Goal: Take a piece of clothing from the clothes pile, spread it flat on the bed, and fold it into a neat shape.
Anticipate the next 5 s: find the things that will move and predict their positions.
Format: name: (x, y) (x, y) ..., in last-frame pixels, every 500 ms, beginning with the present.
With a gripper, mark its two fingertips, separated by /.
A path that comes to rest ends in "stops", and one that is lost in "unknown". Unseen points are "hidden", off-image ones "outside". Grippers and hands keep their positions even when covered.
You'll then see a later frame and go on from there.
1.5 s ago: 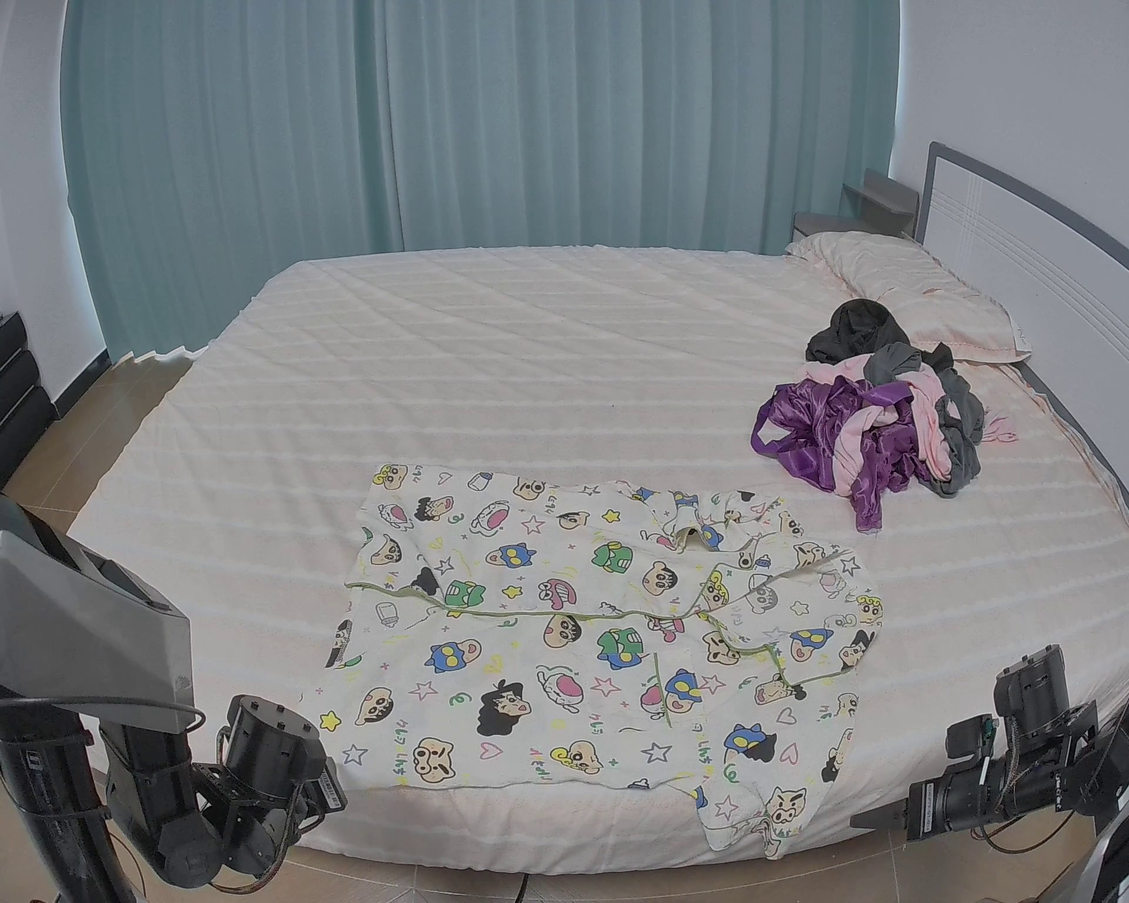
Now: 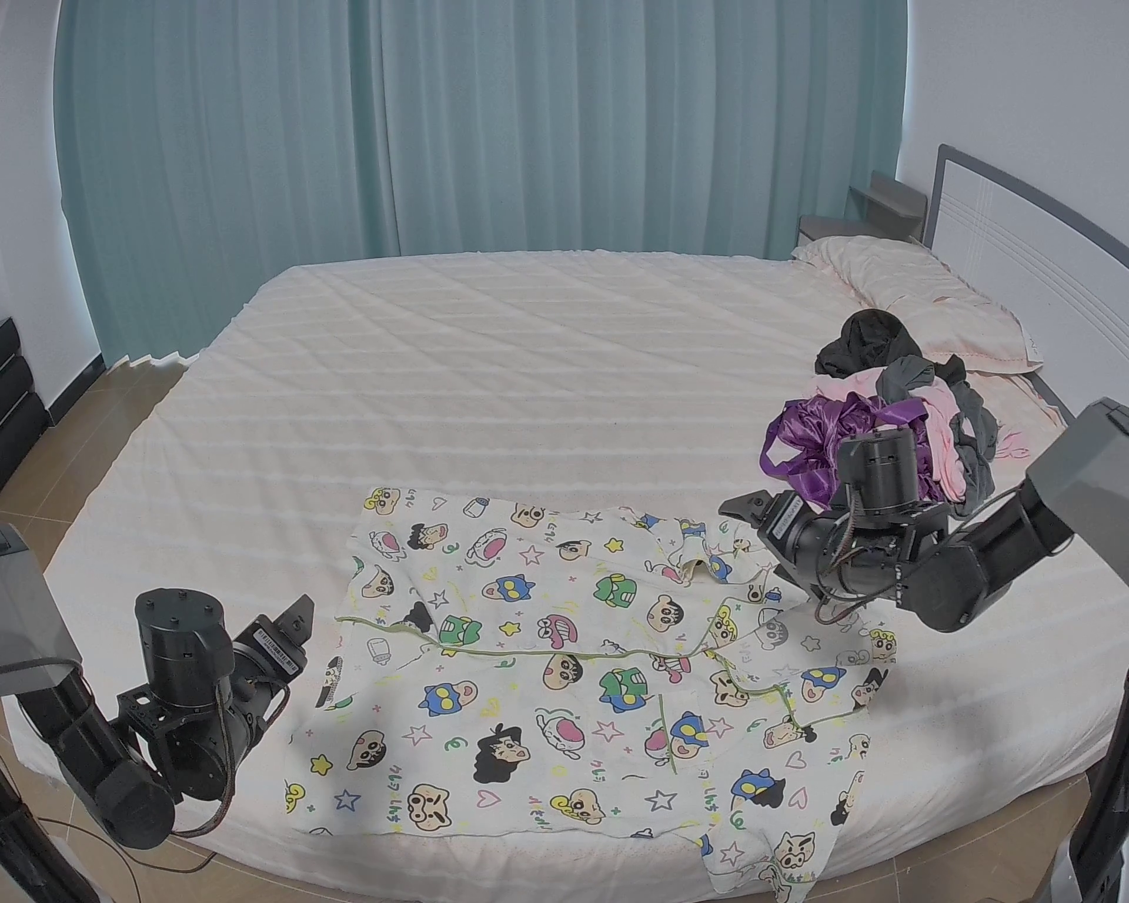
white cartoon-print pajama shirt: (600, 679) (599, 691) (598, 703) (598, 707) (598, 704) stops
robot's left gripper: (243, 658)/(305, 604) (248, 666)/(304, 605) (248, 671)/(305, 611) (250, 676)/(308, 618) (251, 676)/(308, 617) (251, 677)/(308, 618) (250, 678)/(308, 620) (251, 678)/(308, 620) (250, 678)/(308, 620) (249, 678)/(307, 620) (251, 697)/(313, 649)
robot's right gripper: (726, 510)/(778, 568) (676, 536)/(728, 593) (660, 545)/(712, 600) (646, 548)/(700, 602) (691, 451)/(736, 508) (697, 399)/(744, 449) (729, 464)/(786, 495) (741, 510)/(770, 523) (781, 495)/(783, 496) (767, 486)/(812, 513) (795, 532)/(852, 567)

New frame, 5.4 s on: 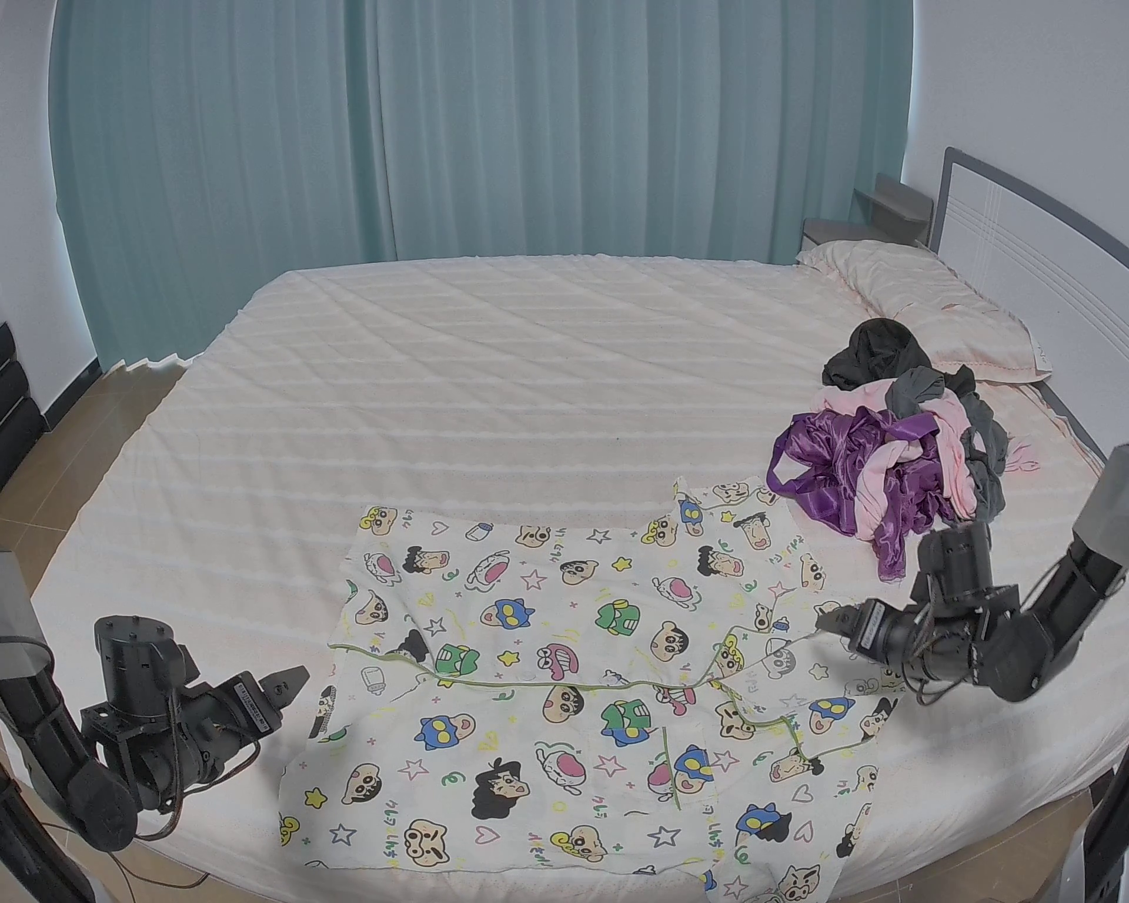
robot's left gripper: (238, 708)/(302, 673) (237, 743)/(305, 729) (267, 767)/(338, 764) (281, 790)/(353, 790) (299, 789)/(303, 789) (334, 793)/(338, 794) (408, 833)/(412, 835) (433, 855)/(438, 858) (384, 847)/(479, 882) (370, 857)/(466, 894) (357, 808)/(449, 797)
robot's right gripper: (821, 620)/(882, 651) (838, 677)/(894, 704) (833, 698)/(889, 721) stops

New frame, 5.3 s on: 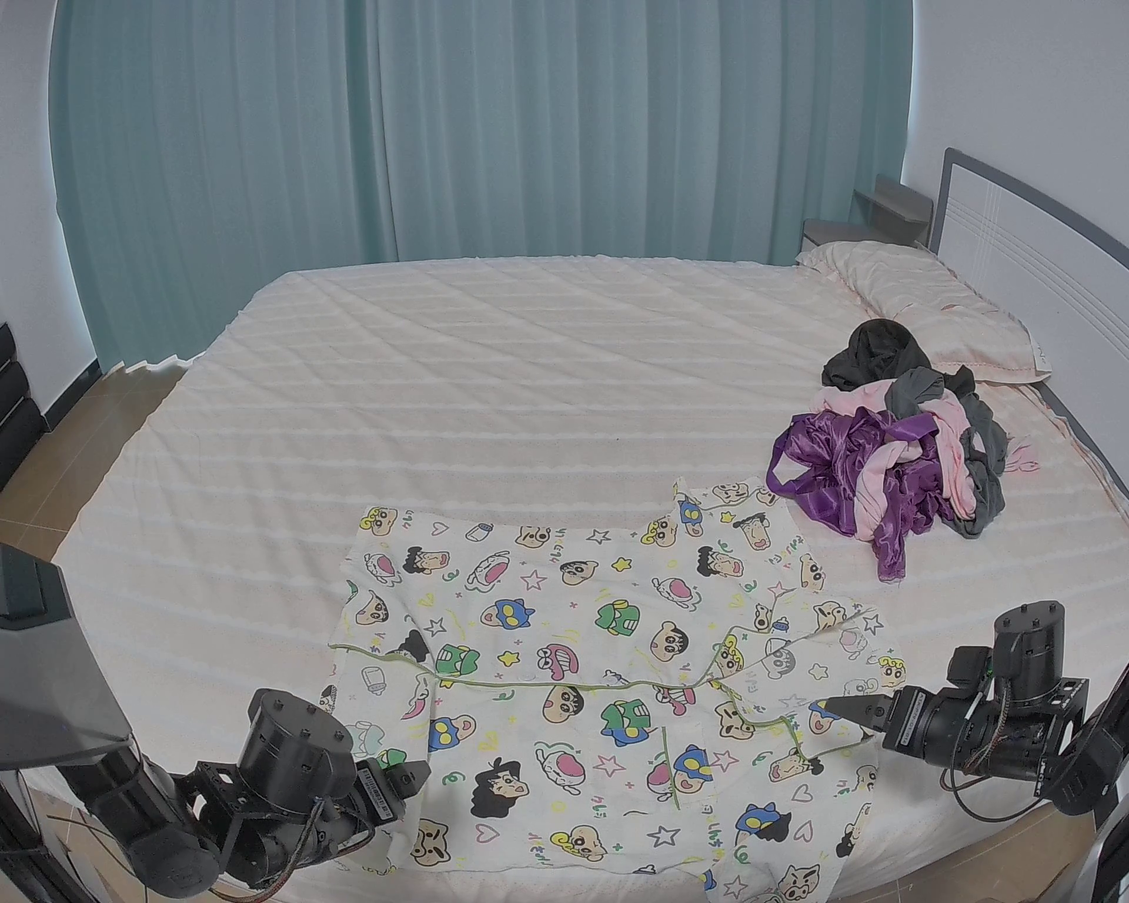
robot's left gripper: (341, 797)/(423, 768) (347, 803)/(425, 769) (354, 774)/(393, 751) (361, 742)/(364, 741) (325, 708)/(328, 707) (328, 776)/(400, 737) (352, 781)/(417, 731) (362, 778)/(424, 724) (373, 757)/(376, 755) (343, 705)/(347, 704) (315, 678)/(318, 676)

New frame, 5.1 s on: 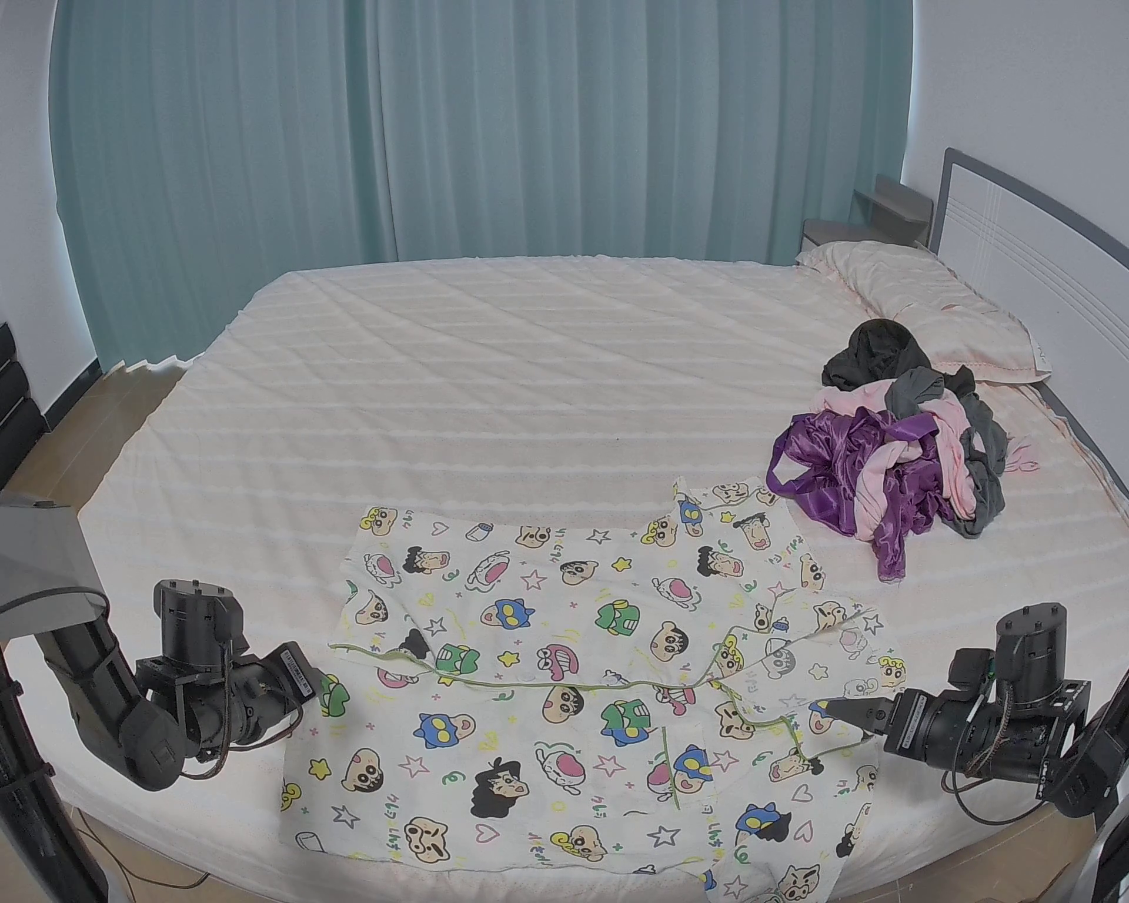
robot's left gripper: (313, 676)/(316, 674) (314, 683)/(316, 681) (272, 697)/(326, 653) (300, 652)/(349, 606) (326, 651)/(365, 613) (327, 649)/(329, 647) (314, 661)/(316, 659) (310, 672)/(312, 670) (276, 680)/(327, 631) (260, 665)/(309, 610) (271, 671)/(319, 613)
robot's right gripper: (830, 706)/(887, 727) (830, 706)/(887, 727) (830, 706)/(886, 727) (830, 706)/(887, 727) (830, 707)/(886, 728) (830, 708)/(886, 729) (829, 708)/(885, 729) (830, 709)/(886, 729) (841, 663)/(894, 690) (814, 492)/(868, 537) (775, 505)/(833, 530)

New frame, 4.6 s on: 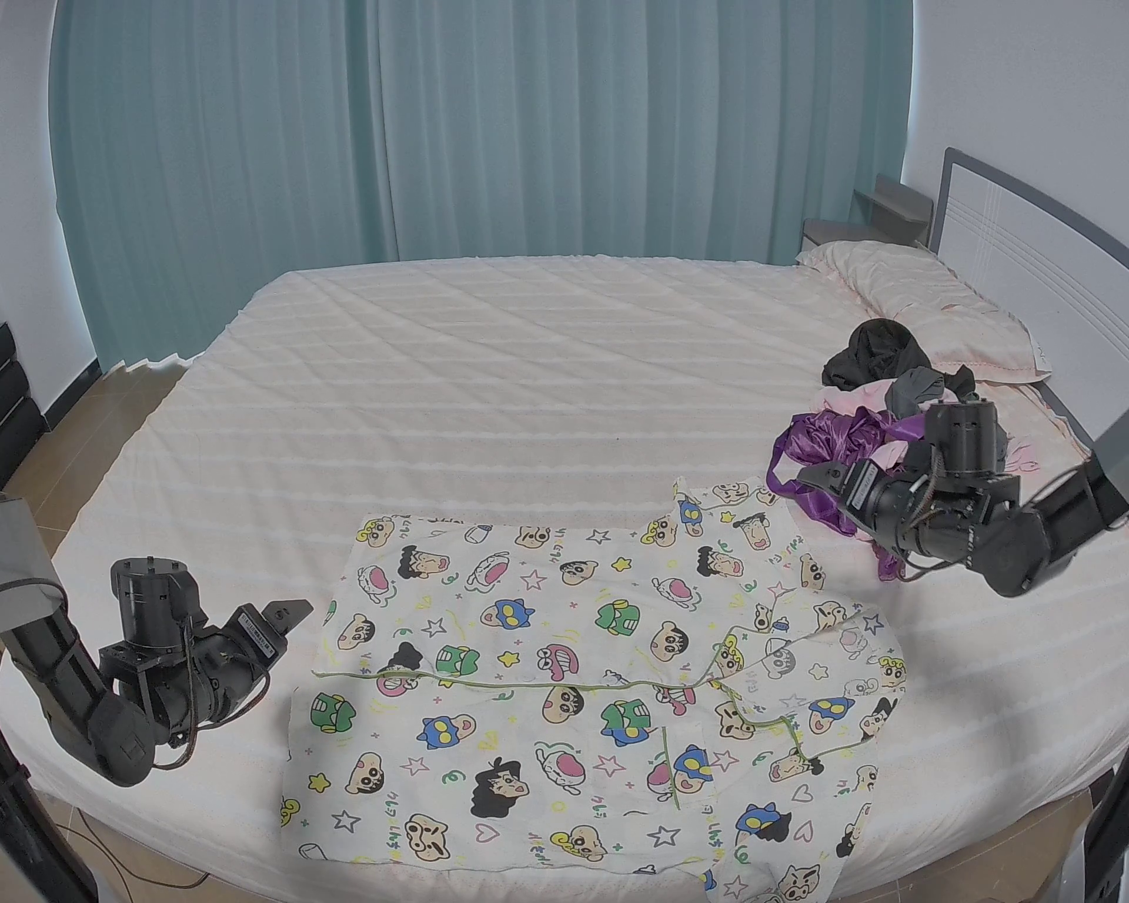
white cartoon-print pajama shirt: (598, 698) (598, 698) (598, 698) (599, 698) (600, 698) (600, 687) (602, 646) (603, 640) stops
robot's left gripper: (260, 665)/(308, 609) (274, 675)/(322, 618) (275, 680)/(324, 623) (274, 680)/(323, 624) (274, 683)/(324, 627) (286, 714)/(341, 661) (296, 786)/(360, 744) (310, 811)/(379, 776) (320, 777)/(365, 748) (322, 742)/(324, 740) (307, 719)/(309, 717)
robot's right gripper: (803, 480)/(857, 524) (771, 519)/(830, 538) (778, 550)/(804, 559) (804, 570)/(806, 571) (790, 537)/(841, 564) (844, 589)/(904, 617) (862, 657)/(916, 697) (853, 700)/(908, 734) (835, 737)/(892, 765) (806, 715)/(866, 739) (791, 713)/(839, 727)

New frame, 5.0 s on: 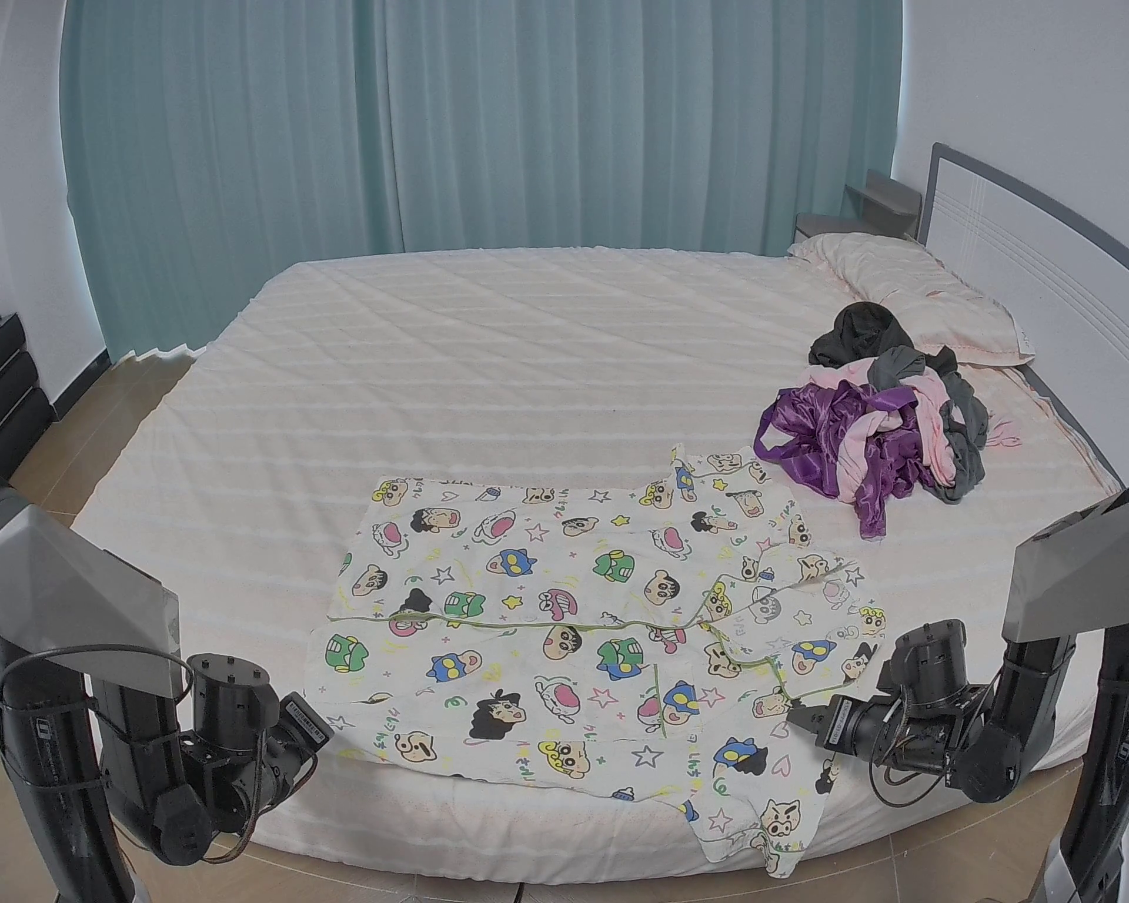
white cartoon-print pajama shirt: (603, 635) (605, 615) (605, 612) (605, 614) (605, 614) (605, 617) (605, 620) (607, 637) (604, 646) (600, 668) (596, 689)
robot's left gripper: (307, 719)/(309, 717) (311, 699)/(314, 697) (314, 696)/(316, 693) (316, 704)/(318, 701) (314, 709)/(317, 706) (314, 710)/(317, 708) (314, 712)/(316, 710) (312, 722)/(315, 721) (305, 760)/(308, 758) (301, 801)/(305, 801) (299, 831)/(303, 831)
robot's right gripper: (791, 713)/(839, 727) (819, 640)/(821, 641) (795, 641)/(856, 661) (841, 680)/(901, 699) (779, 765)/(845, 766) (771, 784)/(821, 784) (802, 786)/(805, 786) (845, 821)/(848, 821) (860, 822)/(863, 821) (875, 856)/(879, 856) (872, 882)/(876, 881)

